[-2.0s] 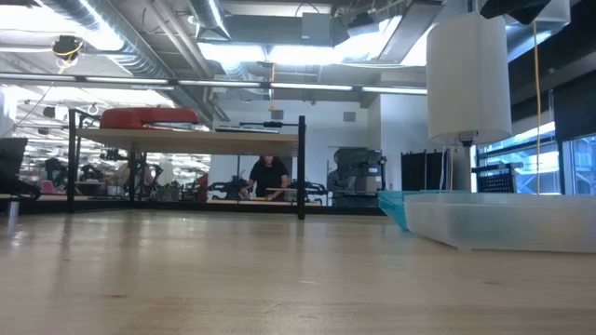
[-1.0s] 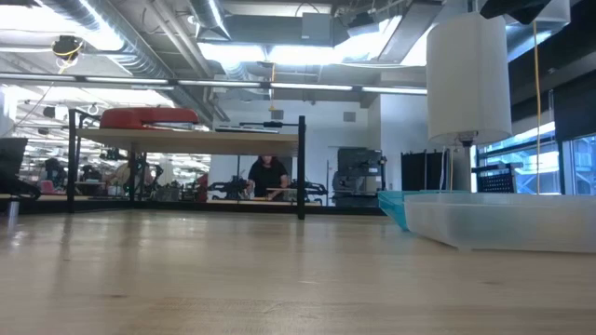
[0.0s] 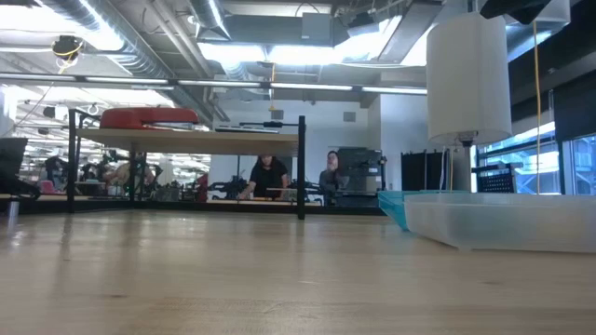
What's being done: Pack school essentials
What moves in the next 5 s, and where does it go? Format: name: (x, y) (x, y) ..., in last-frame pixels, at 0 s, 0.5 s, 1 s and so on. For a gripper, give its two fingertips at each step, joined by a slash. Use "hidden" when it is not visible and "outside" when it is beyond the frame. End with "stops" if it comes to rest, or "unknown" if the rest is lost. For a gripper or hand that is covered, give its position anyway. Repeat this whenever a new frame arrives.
purple pen: hidden hidden hidden hidden hidden hidden (21, 202) (39, 202) stops
robot's right gripper: outside/(486, 15) outside/(486, 15) outside/(486, 14) outside/(486, 15) outside/(486, 15) outside/(486, 14) outside/(492, 11) (582, 58)/(570, 79) outside outside outside

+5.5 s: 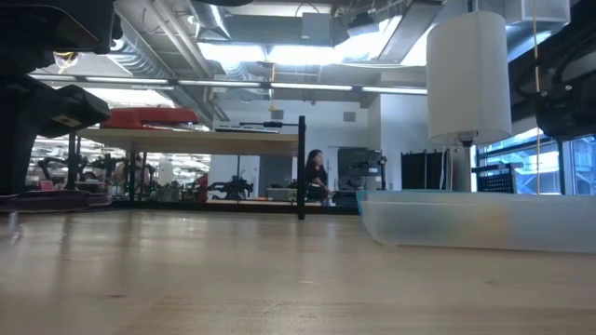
purple pen: (41, 201) (61, 152) (170, 116) (294, 68) (362, 53) (415, 78) (458, 101) (463, 114) (467, 126) (464, 130) (462, 143)
robot's left gripper: (2, 215)/outside (49, 176)/(34, 174) (186, 128)/(180, 126) (297, 74)/(296, 71) (365, 43)/(366, 40) (437, 59)/(440, 56) (470, 97)/(474, 94) (471, 127)/(475, 125) (468, 130)/(472, 128) (464, 136)/(468, 134) (461, 139)/(465, 138)
robot's right gripper: outside outside (567, 78)/(565, 96) outside/(539, 24) outside outside outside/(538, 3) outside/(537, 4) outside stops

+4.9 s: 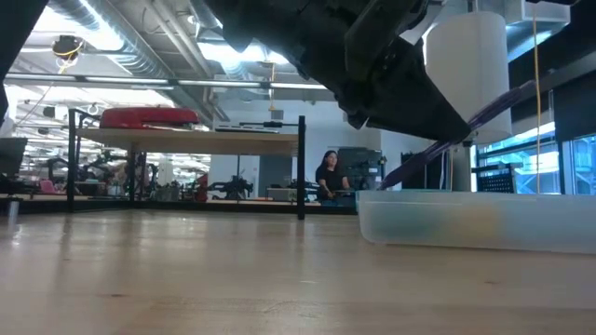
purple pen: (461, 134) (468, 180) (480, 236) (484, 238) stops
robot's left gripper: (462, 139)/(465, 137) (459, 147)/(465, 144) (449, 151)/(464, 145) (387, 129)/(395, 122) (299, 95)/(303, 82) (214, 48)/(216, 33) (190, 30)/(189, 15) outside outside outside outside

